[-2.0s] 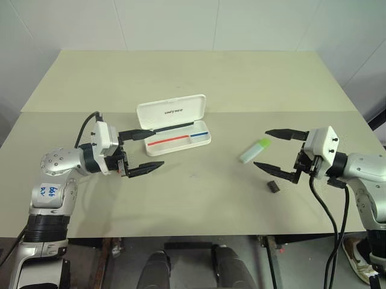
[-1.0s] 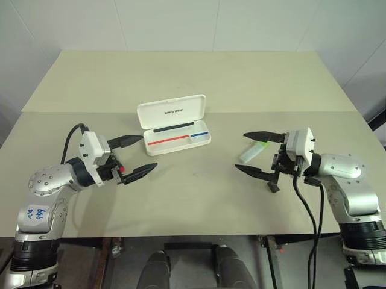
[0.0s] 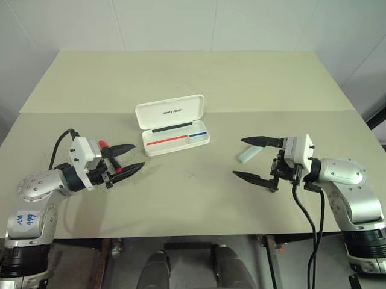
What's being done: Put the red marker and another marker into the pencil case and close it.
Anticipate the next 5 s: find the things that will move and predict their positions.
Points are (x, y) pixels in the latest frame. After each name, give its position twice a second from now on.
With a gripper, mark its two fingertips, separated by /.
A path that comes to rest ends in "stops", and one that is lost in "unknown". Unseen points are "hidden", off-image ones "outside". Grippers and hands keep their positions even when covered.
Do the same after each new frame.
white pencil case: (174, 125) (174, 125) (174, 125) (174, 125) (172, 124) (172, 127) (181, 140) (193, 151) (193, 154) (193, 157) (193, 158)
left gripper: (136, 146)/(145, 163) (134, 136)/(142, 151) (145, 140)/(151, 155) (152, 143)/(158, 157) (157, 145)/(162, 155) (161, 154)/(163, 158) (166, 165)/(168, 169) (173, 176)/(175, 181) (173, 178)/(175, 182) (174, 182)/(173, 195) (171, 177)/(166, 201)
right gripper: (241, 140)/(232, 171) (239, 141)/(230, 172) (241, 140)/(230, 170) (240, 137)/(228, 168) (240, 134)/(227, 165) (240, 132)/(227, 163) (242, 137)/(230, 168) (249, 148)/(238, 179) (249, 146)/(237, 177) (247, 144)/(234, 175) (244, 143)/(232, 174)

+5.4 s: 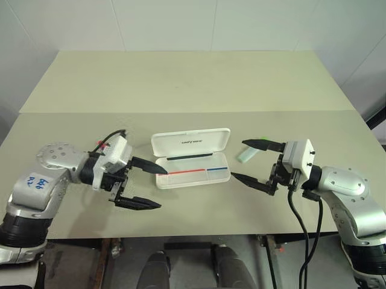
black marker with red cap: (111, 157) hidden (111, 157) (111, 157) (111, 157) (111, 157) (111, 157) (106, 161) (99, 155) (106, 142) (147, 158)
left gripper: (168, 173)/(162, 206) (131, 170)/(139, 195) (99, 167)/(122, 181) (89, 161)/(119, 163) (87, 156)/(117, 153) (93, 155)/(121, 151) (101, 159)/(127, 154) (103, 160)/(109, 158) (96, 155)/(102, 154) (102, 140)/(112, 142) (149, 154)/(152, 162)
right gripper: (242, 141)/(230, 172) (232, 142)/(224, 176) (224, 145)/(221, 183) (222, 148)/(220, 186) (222, 145)/(219, 183) (222, 142)/(218, 180) (222, 141)/(218, 179) (221, 138)/(217, 178) (221, 137)/(216, 175) (228, 142)/(221, 179) (246, 145)/(239, 180)

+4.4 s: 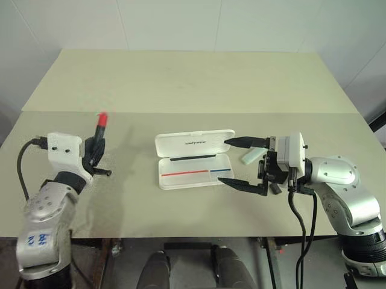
black marker with red cap: (98, 139) (139, 155) (175, 160) (191, 160) (192, 161) (191, 160) (191, 160) (191, 160) (191, 160) (188, 160) (187, 160)
left gripper: (92, 137)/(104, 138) (139, 151)/(144, 158) (176, 155)/(177, 163) (191, 156)/(193, 164) (194, 156)/(196, 169) (197, 156)/(199, 174) (201, 155)/(202, 175) (203, 150)/(203, 182) (205, 146)/(206, 179) stops
right gripper: (224, 141)/(218, 178) (243, 145)/(235, 180) (253, 146)/(243, 182) (256, 145)/(242, 180) (257, 142)/(242, 177) (256, 140)/(241, 175) (254, 142)/(239, 170) (254, 153)/(233, 167) (270, 151)/(248, 155) (268, 151)/(248, 145) (270, 154)/(252, 144)

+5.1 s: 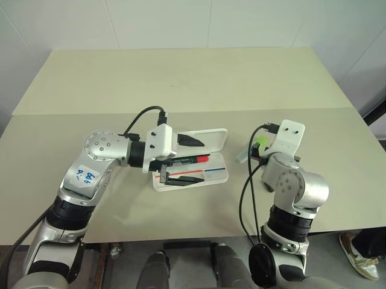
highlighter with green cap: (252, 149) (251, 149) (251, 148) (250, 147) (249, 146) (248, 147) (249, 149) (243, 182) (215, 185) (186, 178) (173, 179)
left gripper: (205, 145)/(204, 180) (205, 146)/(204, 180) (204, 147)/(205, 182) (205, 147)/(205, 182) (206, 147)/(206, 182) (201, 149)/(200, 183) (195, 152)/(192, 186) (178, 158)/(174, 192) (160, 161)/(157, 195) (155, 166)/(152, 200) (152, 167)/(151, 201)
right gripper: (271, 154)/(253, 144) (267, 152)/(250, 144) (262, 152)/(247, 145) (258, 152)/(245, 147) (255, 152)/(242, 149) (255, 152)/(243, 152) (257, 151)/(246, 157) (246, 178)/(243, 191) (215, 179)/(217, 193) (187, 171)/(190, 184) (174, 172)/(176, 185)

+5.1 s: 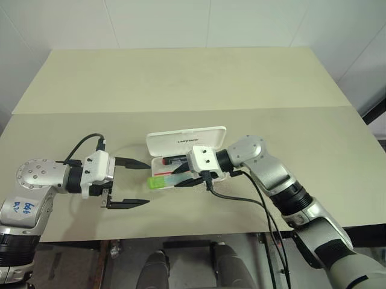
highlighter with green cap: (171, 180) (174, 176) (179, 177) stops
small black eraser: hidden hidden hidden (273, 186) (273, 186) (273, 186) (273, 186) (273, 186) (269, 180) (260, 166) (241, 165)
left gripper: (151, 167)/(150, 201) (151, 166)/(151, 199) (153, 166)/(153, 199) (155, 164)/(155, 197) (165, 164)/(164, 197) (180, 162)/(178, 196) (182, 160)/(180, 193) stops
right gripper: (172, 173)/(174, 186) (174, 169)/(177, 181) (177, 170)/(181, 185) (179, 165)/(184, 184) (225, 168)/(225, 189) (268, 160)/(252, 183) (279, 178)/(257, 190) (281, 185)/(260, 191) (274, 176)/(256, 181) (263, 161)/(254, 166) (239, 161)/(237, 167)

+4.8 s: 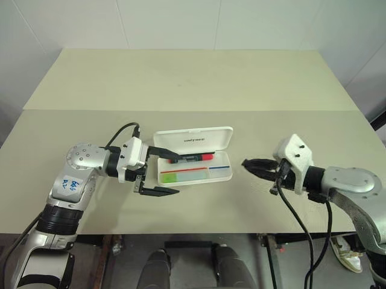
small black eraser: (247, 164) (232, 166) (217, 168) (214, 170) stops
left gripper: (183, 158)/(180, 191) (180, 157)/(179, 191) (178, 157)/(178, 191) (178, 157)/(178, 191) (179, 156)/(178, 190) (179, 155)/(179, 190) (165, 142)/(169, 175) (154, 130)/(158, 153) (145, 118)/(147, 130) (143, 118)/(144, 120) (161, 133)/(163, 135)
right gripper: (246, 160)/(243, 166) (229, 163)/(228, 169) (213, 166)/(213, 172) (211, 166)/(210, 173) (208, 165)/(207, 173) (226, 162)/(230, 185) (241, 146)/(240, 176) (243, 143)/(238, 175) (241, 143)/(236, 176) (240, 143)/(233, 176) (239, 143)/(231, 175)

